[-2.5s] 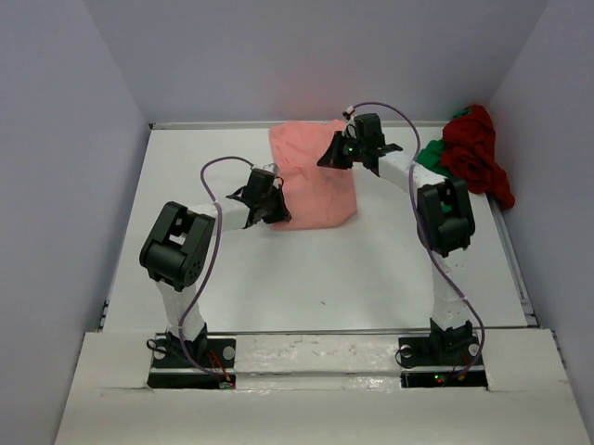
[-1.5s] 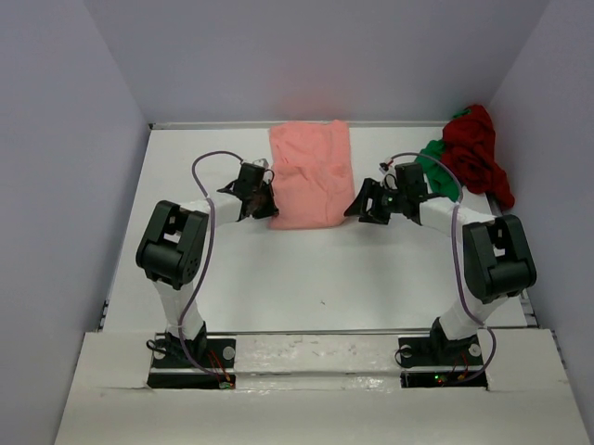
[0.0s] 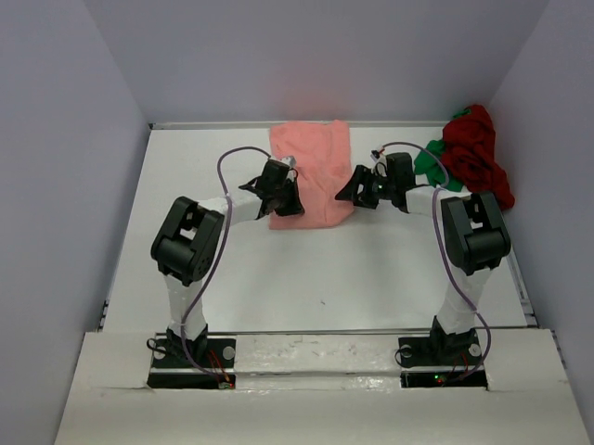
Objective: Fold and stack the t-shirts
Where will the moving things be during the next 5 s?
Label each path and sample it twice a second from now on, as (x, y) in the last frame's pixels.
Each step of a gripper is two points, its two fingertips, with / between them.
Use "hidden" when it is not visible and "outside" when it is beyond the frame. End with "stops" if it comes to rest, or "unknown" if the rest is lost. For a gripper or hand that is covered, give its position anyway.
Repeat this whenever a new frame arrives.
robot's left gripper: (302, 211)/(302, 211) (309, 212)/(309, 212) (304, 209)/(304, 209) (294, 204)/(294, 204) stops
robot's right gripper: (335, 196)/(348, 201) (335, 188)/(347, 193) (332, 199)/(344, 205) (332, 207)/(341, 212) (330, 218)/(338, 225) (330, 209)/(337, 216) (329, 204)/(337, 209) (328, 208)/(336, 214) (320, 208)/(327, 214) (322, 214)/(328, 219) (328, 221)/(328, 221)

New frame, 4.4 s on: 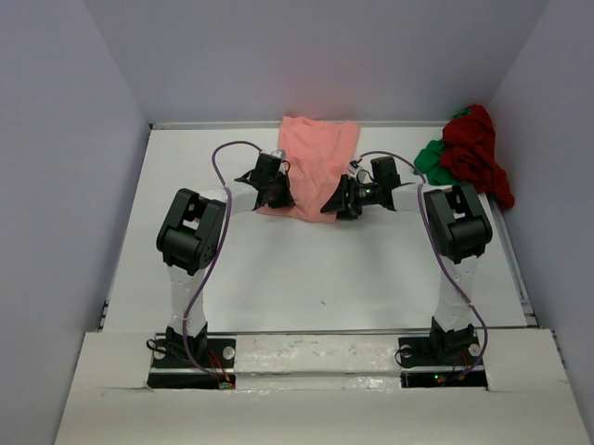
pink t-shirt: (313, 170) (314, 171) (314, 171) (314, 171) (312, 173) (319, 193) (321, 197) (321, 197) (321, 197) (316, 205) (316, 210)
robot's left gripper: (292, 204)/(292, 204) (291, 203)/(291, 203) (289, 204)/(289, 204) (287, 204)/(287, 204) (282, 211)/(282, 211) (271, 233)/(271, 233) (258, 241)/(273, 238) (268, 244)/(281, 241) (275, 244)/(275, 244) (271, 256)/(271, 256) (272, 261)/(272, 261)
robot's right gripper: (320, 210)/(327, 216) (327, 220)/(327, 221) (333, 223)/(333, 223) (344, 220)/(344, 220) (345, 224)/(345, 224) (355, 247)/(355, 247) (357, 252)/(357, 252) (357, 252)/(357, 252) (357, 253)/(357, 253) (360, 258)/(360, 258) (348, 260)/(358, 266)

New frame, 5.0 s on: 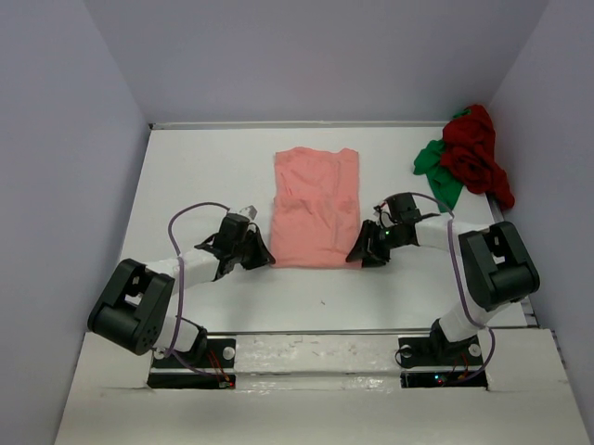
pink t-shirt: (316, 210) (319, 210) (321, 210) (322, 210) (322, 210) (322, 210) (322, 210) (324, 210) (324, 204) (323, 196) (321, 187)
robot's left gripper: (272, 261)/(272, 261) (274, 262)/(274, 262) (276, 261)/(276, 261) (278, 261)/(278, 261) (278, 261)/(278, 261) (278, 261)/(278, 261) (278, 261)/(278, 261) (278, 261)/(278, 261) (279, 245)/(279, 245) (277, 218)/(277, 218) (280, 188)/(280, 188)
robot's right gripper: (348, 260)/(358, 266) (357, 260)/(374, 267) (365, 267)/(383, 274) (357, 264)/(373, 273) (357, 261)/(369, 269) (359, 262)/(370, 268) (367, 265)/(367, 265) (373, 265)/(373, 265) (373, 253)/(373, 253) (370, 227)/(370, 227) (361, 194)/(361, 194)

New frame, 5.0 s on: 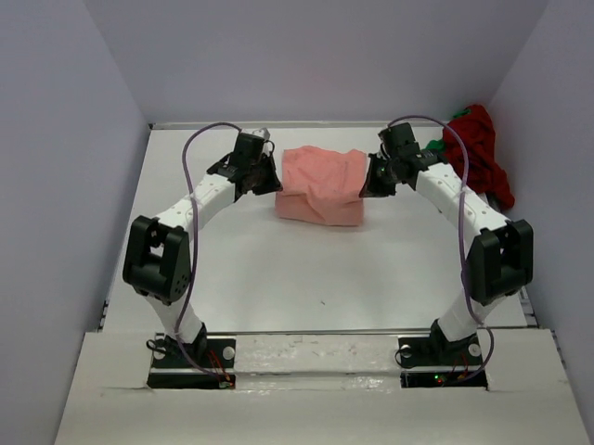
pink t-shirt: (321, 186) (322, 176) (322, 165) (326, 164) (324, 163) (321, 167) (318, 203) (318, 255) (318, 274) stops
robot's left gripper: (280, 188)/(280, 188) (282, 166)/(282, 166) (285, 141)/(285, 141) (290, 142)/(290, 142) (300, 159)/(300, 159) (299, 166)/(299, 166) (299, 197)/(299, 197) (291, 255)/(291, 255) (286, 289)/(286, 289) (276, 293)/(276, 293) (274, 275)/(274, 275)
robot's right gripper: (361, 194)/(361, 194) (358, 169)/(358, 169) (370, 160)/(370, 160) (368, 155)/(368, 155) (359, 169)/(359, 169) (356, 176)/(356, 176) (340, 210)/(340, 210) (358, 275)/(358, 275) (361, 281)/(361, 281) (358, 274)/(358, 274) (373, 268)/(373, 268)

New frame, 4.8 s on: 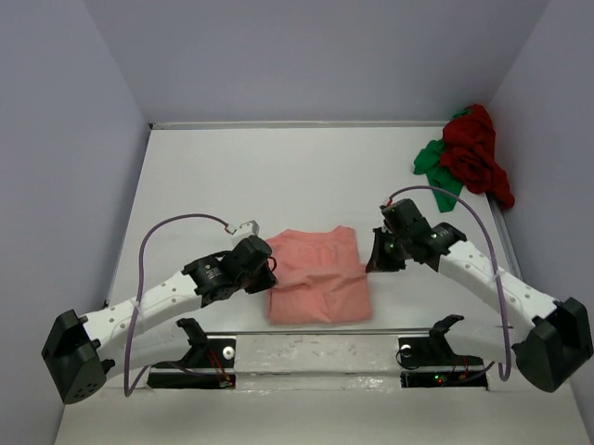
pink t-shirt: (318, 276) (318, 274) (317, 269) (312, 259) (305, 247) (297, 235) (299, 229) (307, 221) (309, 214) stops
robot's left gripper: (274, 280)/(274, 280) (275, 269)/(275, 269) (270, 258)/(270, 258) (265, 253)/(265, 253) (265, 246)/(265, 246) (249, 214)/(249, 214) (250, 210)/(250, 210) (272, 197)/(272, 197) (276, 176)/(276, 176) (277, 168)/(283, 167) (283, 181)/(293, 178)
robot's right gripper: (368, 268)/(368, 268) (373, 267)/(373, 267) (368, 250)/(368, 250) (364, 245)/(364, 245) (361, 233)/(361, 233) (353, 207)/(353, 207) (342, 195)/(342, 195) (347, 188)/(347, 188) (354, 197)/(354, 197) stops

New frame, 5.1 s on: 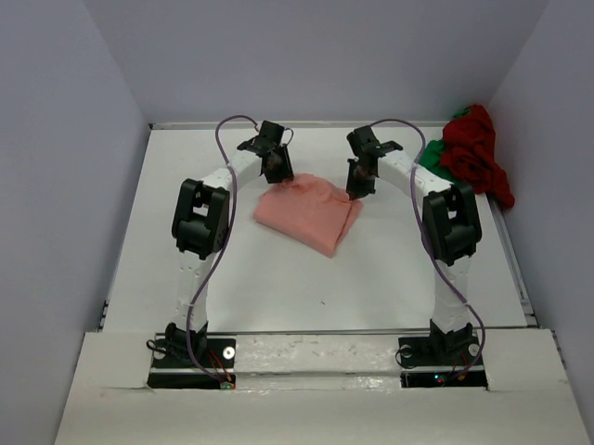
pink t-shirt: (308, 213) (309, 212) (311, 213) (313, 214) (314, 215) (312, 206) stops
robot's left gripper: (283, 181)/(292, 179) (290, 173)/(290, 173) (289, 186)/(289, 186) (282, 199)/(282, 199) (280, 203)/(280, 203) (278, 167)/(278, 167) (275, 174)/(276, 174) (257, 178)/(275, 172) (256, 155)/(272, 148) (292, 173)/(292, 173) (301, 166)/(301, 166)
robot's right gripper: (354, 197)/(354, 197) (355, 197)/(355, 197) (356, 196)/(356, 196) (351, 189)/(351, 189) (347, 189)/(347, 189) (349, 177)/(349, 177) (356, 170)/(356, 170) (349, 171)/(361, 174) (354, 159)/(365, 163) (337, 173)/(337, 173) (332, 169)/(332, 169)

